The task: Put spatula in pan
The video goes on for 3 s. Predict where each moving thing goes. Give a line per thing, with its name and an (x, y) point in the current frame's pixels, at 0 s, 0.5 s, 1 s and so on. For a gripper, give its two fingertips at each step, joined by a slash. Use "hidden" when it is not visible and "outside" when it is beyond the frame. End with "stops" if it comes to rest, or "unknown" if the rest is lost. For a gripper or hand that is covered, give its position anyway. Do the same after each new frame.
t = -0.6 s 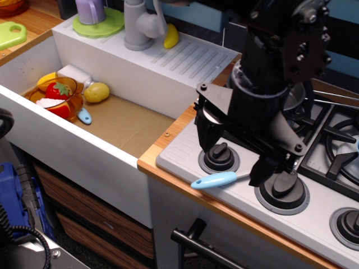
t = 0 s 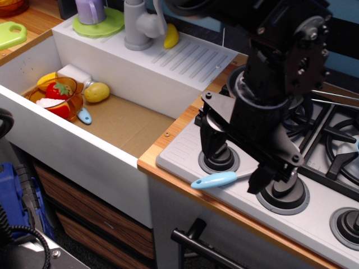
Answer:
spatula with blue handle: (250, 169) (250, 169) (250, 169) (250, 169) (250, 171) (250, 167) (247, 149)
black robot gripper: (208, 157)/(252, 192) (202, 170)/(245, 202) (197, 171)/(238, 203) (192, 175)/(229, 205) (193, 183)/(224, 207) (205, 185)/(226, 201) (212, 167)/(229, 180)

